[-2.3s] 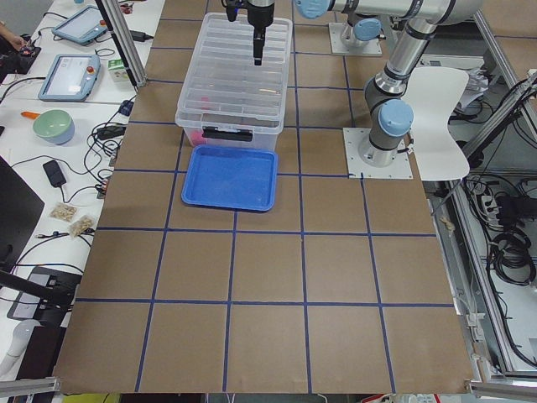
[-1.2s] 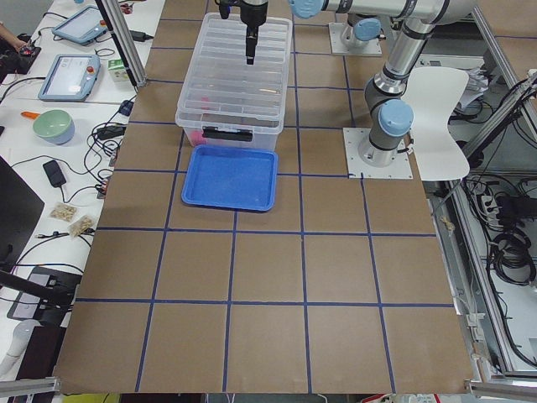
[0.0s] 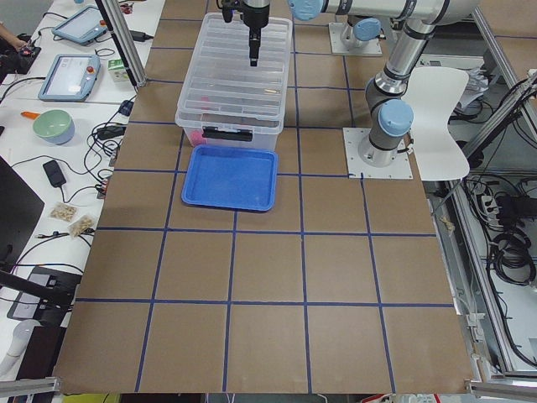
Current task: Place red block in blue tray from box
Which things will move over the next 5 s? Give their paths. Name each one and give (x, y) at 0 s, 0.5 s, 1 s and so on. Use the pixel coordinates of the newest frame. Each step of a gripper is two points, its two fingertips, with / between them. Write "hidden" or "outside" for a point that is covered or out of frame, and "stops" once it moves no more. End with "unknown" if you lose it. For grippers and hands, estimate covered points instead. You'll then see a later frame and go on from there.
clear plastic box lid: (237, 71) (237, 71) (238, 66) (238, 60) (240, 52) (241, 47) (242, 43) (242, 41) stops
robot's left gripper: (254, 67)/(255, 50) (256, 67)/(256, 50) (255, 67)/(255, 50) (255, 67)/(255, 50) (255, 68)/(255, 51) (255, 69)/(255, 52) (253, 70)/(254, 52) (243, 84)/(244, 66) (238, 103)/(239, 85) (240, 112)/(241, 96) (242, 118)/(243, 101)
robot's right gripper: (244, 20)/(247, 11) (244, 21)/(246, 12) (243, 19)/(246, 9) (242, 15)/(245, 5) (243, 8)/outside (243, 3)/outside (243, 1)/outside outside outside outside outside

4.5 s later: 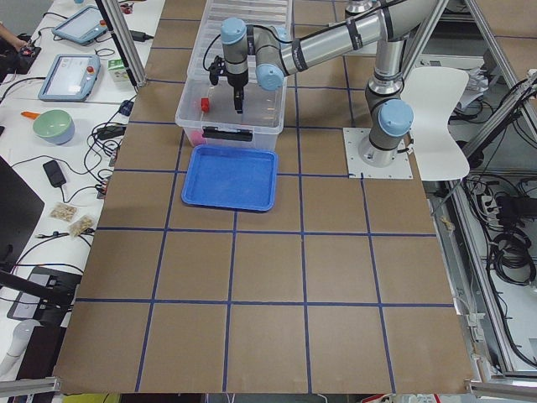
red block: hidden hidden hidden hidden hidden hidden hidden hidden (240, 122) (235, 110) (231, 101)
robot's left gripper: (241, 113)/(242, 96) (242, 118)/(243, 101) (242, 122)/(244, 105) (242, 125)/(244, 108) (241, 128)/(243, 112) (243, 133)/(244, 116) (244, 135)/(245, 119) (245, 133)/(246, 126) (244, 126)/(244, 120) (243, 100)/(243, 94) (236, 106)/(236, 99)

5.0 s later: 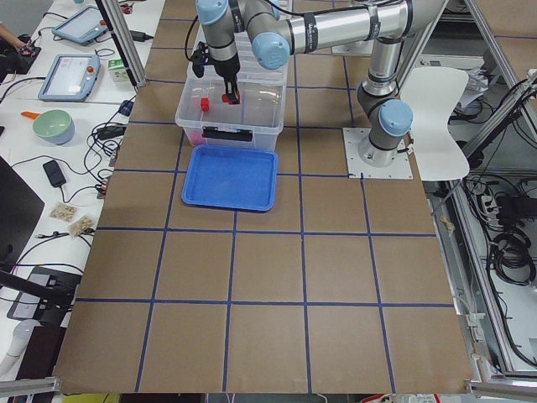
clear plastic box lid: (243, 38) (243, 38) (243, 38) (243, 38) (243, 38) (242, 38) (242, 39) (240, 45) (239, 52) (238, 57) (237, 62)
red block: (231, 98) (228, 129) (225, 160) (226, 178) (229, 184) stops
robot's left gripper: (236, 103)/(236, 96) (227, 145)/(228, 138) (228, 177)/(229, 170) (231, 186)/(232, 178) (229, 175)/(230, 157) (233, 113)/(235, 94) (245, 67)/(247, 50) (255, 61)/(255, 46) stops
robot's right gripper: outside outside outside outside outside outside outside (254, 0)/outside (252, 6)/outside (251, 15)/(252, 3) (251, 19)/(252, 7)

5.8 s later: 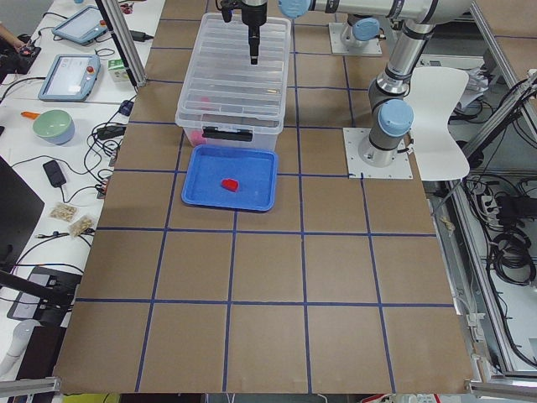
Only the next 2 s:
robot's right gripper: (249, 18)/(250, 8) (241, 3)/outside outside outside outside

